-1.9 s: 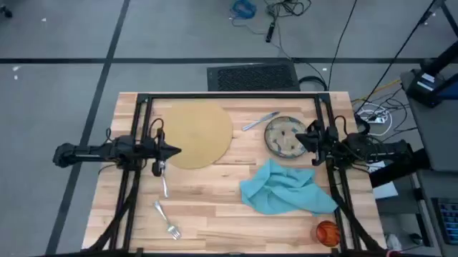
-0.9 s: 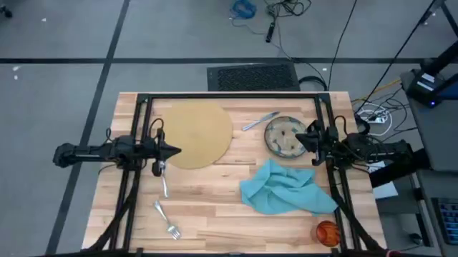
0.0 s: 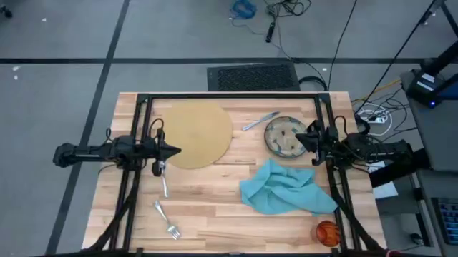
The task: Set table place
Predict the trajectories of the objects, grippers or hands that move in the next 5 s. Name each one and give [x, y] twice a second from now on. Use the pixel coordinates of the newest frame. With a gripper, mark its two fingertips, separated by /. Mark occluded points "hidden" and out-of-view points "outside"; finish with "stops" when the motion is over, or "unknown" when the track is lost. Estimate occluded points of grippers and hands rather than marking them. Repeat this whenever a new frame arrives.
left gripper: [181, 151]/[181, 149] [181, 150]/[181, 149] [181, 150]/[181, 149] [173, 134]/[173, 133] [163, 115]/[162, 113] [154, 96]/[152, 94] [161, 97]/[157, 93] [174, 102]/[167, 96] [184, 110]/[176, 102] [190, 121]/[184, 112] [196, 131]/[191, 123]
right gripper: [295, 136]/[295, 135] [295, 136]/[295, 135] [295, 136]/[295, 135] [300, 130]/[301, 127] [307, 122]/[309, 118] [314, 114]/[318, 108] [296, 114]/[301, 106] [272, 115]/[277, 105] [257, 117]/[262, 106] [255, 122]/[258, 110] [253, 126]/[255, 114]

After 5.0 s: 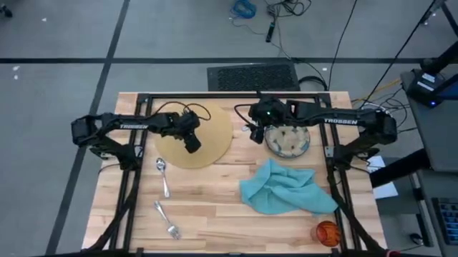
round tan placemat: [193, 133] [193, 133] [193, 133] [193, 133] [193, 132] [202, 144] [213, 163] [216, 183] [226, 192] stops
turquoise cloth napkin: [285, 189] [285, 189] [285, 189] [285, 189] [285, 189] [285, 189] [286, 189] [291, 190] [296, 189] stops
left gripper: [196, 131]/[191, 123] [196, 140]/[192, 131] [195, 163]/[196, 153] [195, 169]/[196, 160] [196, 166]/[197, 161] [199, 176]/[200, 174] [203, 196]/[204, 193] [215, 217]/[216, 215] [235, 225]/[235, 222] [234, 227]/[235, 224] [233, 228]/[235, 221]
right gripper: [253, 126]/[255, 114] [253, 128]/[255, 116] [253, 128]/[255, 116] [253, 128]/[255, 116] [253, 128]/[255, 116] [253, 121]/[257, 109] [257, 114]/[261, 102] [260, 114]/[265, 102] [261, 115]/[266, 103] stops

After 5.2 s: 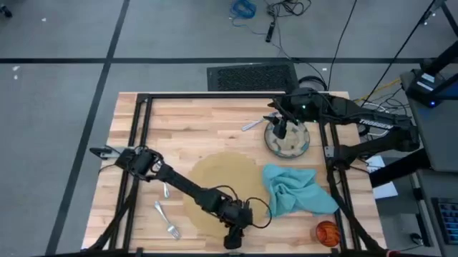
blue patterned plate: [287, 137] [287, 137] [287, 137] [287, 137] [287, 137] [287, 137] [287, 137] [281, 136] [274, 134] [268, 132] [263, 132]
left gripper: [233, 229]/[235, 218] [224, 201]/[228, 185] [200, 176]/[206, 161] [216, 148]/[218, 138] [233, 120]/[230, 116] [238, 125]/[235, 121] [239, 127]/[235, 123] [239, 129]/[236, 124] stops
right gripper: [263, 116]/[268, 105] [277, 125]/[281, 113] [288, 133]/[293, 122] [294, 130]/[299, 121] [300, 126]/[306, 119] [302, 130]/[308, 124] [304, 130]/[308, 126] [298, 128]/[301, 125] [292, 126]/[294, 124] [286, 123]/[286, 121] [281, 122]/[281, 120]

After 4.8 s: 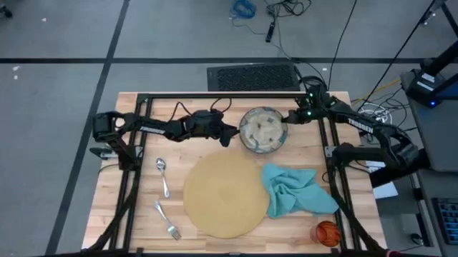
blue patterned plate: [263, 130] [263, 134] [262, 138] [261, 142] [257, 153] [247, 174] [231, 196] [224, 207] [227, 205] [230, 202] [230, 202]
left gripper: [240, 131]/[237, 127] [241, 133]/[238, 129] [242, 134]/[238, 131] [242, 137]/[240, 134] [240, 149]/[239, 147] [229, 172]/[229, 170] [213, 193]/[213, 191] [205, 205]/[205, 203] [205, 206]/[206, 201] [204, 199]/[203, 191] [203, 178]/[200, 170]
right gripper: [281, 121]/[281, 119] [280, 124]/[280, 122] [280, 127]/[280, 125] [278, 130]/[278, 128] [273, 138]/[273, 136] [264, 159]/[264, 157] [249, 181]/[249, 179] [240, 193]/[240, 191] [240, 192]/[241, 189] [246, 188]/[247, 183] [256, 180]/[256, 172]

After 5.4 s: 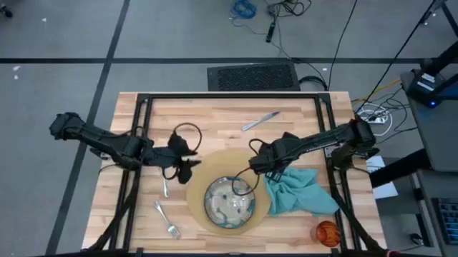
turquoise cloth napkin: [296, 190] [296, 190] [296, 190] [296, 190] [297, 190] [287, 173] [274, 152] [259, 141] stops
left gripper: [202, 161]/[198, 153] [213, 156]/[209, 147] [213, 157]/[210, 148] [214, 160]/[213, 151] [215, 161]/[213, 152] [216, 161]/[215, 152] [219, 157]/[217, 149] [227, 148]/[225, 140] [241, 151]/[239, 141] [246, 148]/[242, 137] [246, 145]/[242, 135]
right gripper: [263, 173]/[263, 163] [283, 176]/[280, 166] [275, 178]/[272, 169] [273, 184]/[269, 175] [272, 185]/[270, 182] [266, 155]/[265, 152] [259, 122]/[259, 120] [258, 116]/[259, 113] stops

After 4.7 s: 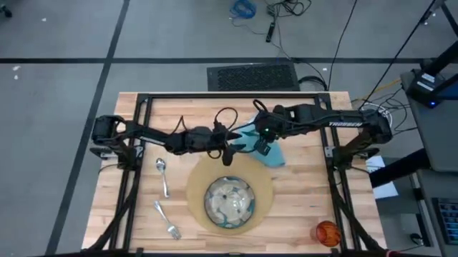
turquoise cloth napkin: [259, 141] [259, 142] [259, 142] [259, 142] [258, 142] [252, 142] [235, 144] [235, 144] [235, 142] [233, 140] [232, 138]
left gripper: [246, 146]/[242, 136] [246, 145]/[241, 135] [245, 144]/[242, 137] [245, 145]/[243, 141] [234, 146]/[234, 143] [215, 149]/[214, 147] [186, 164]/[186, 162] [191, 158]/[191, 156] [196, 141]/[196, 139] [191, 125]/[191, 123] [190, 120]/[189, 118]
right gripper: [256, 116]/[257, 114] [256, 120]/[256, 118] [255, 122]/[256, 119] [255, 122]/[256, 120] [257, 122]/[258, 120] [258, 123]/[259, 119] [255, 126]/[258, 116] [262, 140]/[264, 130] [264, 152]/[266, 142] [254, 156]/[256, 146] [240, 158]/[243, 148]

